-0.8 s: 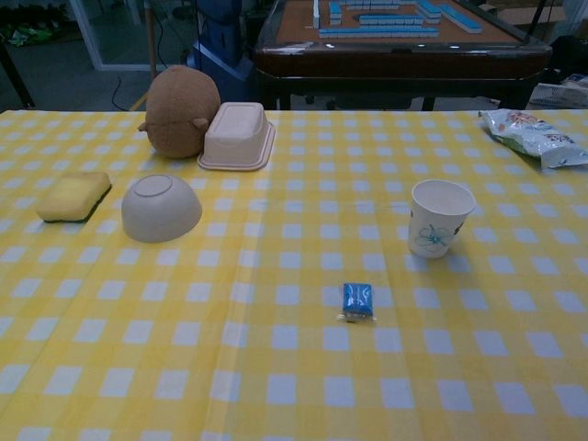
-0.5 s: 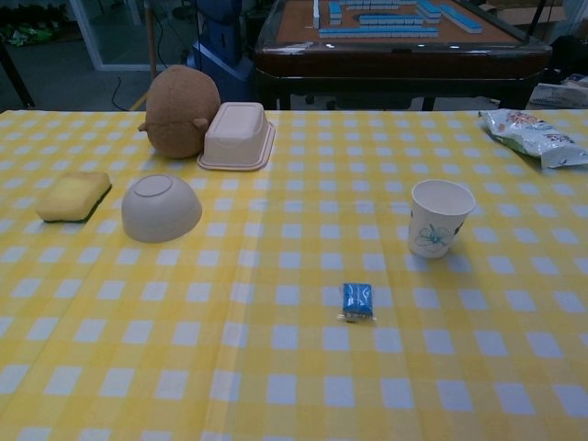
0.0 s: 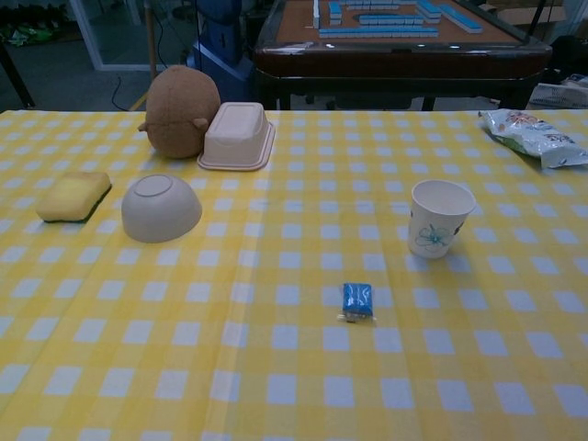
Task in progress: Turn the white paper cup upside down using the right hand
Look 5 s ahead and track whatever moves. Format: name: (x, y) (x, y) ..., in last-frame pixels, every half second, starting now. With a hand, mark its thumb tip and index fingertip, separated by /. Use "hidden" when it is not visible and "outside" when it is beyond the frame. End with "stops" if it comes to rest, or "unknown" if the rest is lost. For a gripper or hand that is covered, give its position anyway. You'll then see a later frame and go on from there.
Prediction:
white paper cup with flower print: (439, 219) (439, 219) (439, 219) (439, 219) (439, 220) (444, 213) (442, 198) (435, 229) (446, 227) (429, 217) (417, 211)
right robot hand: outside (539, 207)/(476, 130) (506, 217)/(448, 147) (468, 229)/(419, 170) (451, 231)/(418, 186) (449, 223)/(437, 190) (458, 203)/(456, 162) (460, 231)/(438, 190) (482, 222)/(446, 140) (505, 223)/(452, 161) (450, 230)/(399, 180)

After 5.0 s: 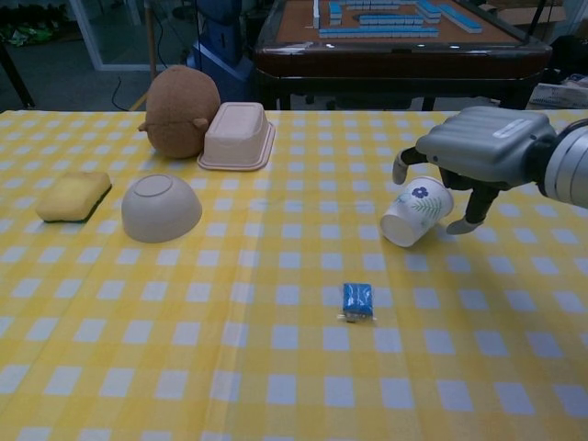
white paper cup with flower print: (417, 211) (422, 213) (424, 216) (407, 214) (383, 205) (369, 219) (363, 255) (357, 272) (358, 283) stops
right robot hand: (450, 230)/(399, 180) (435, 232)/(385, 189) (431, 237)/(392, 206) (413, 234)/(383, 200) (392, 219)/(367, 177) (387, 225)/(364, 175) (385, 256)/(363, 206) (380, 273)/(354, 224) (385, 286)/(347, 218) (457, 283)/(417, 222) (507, 278)/(471, 229)

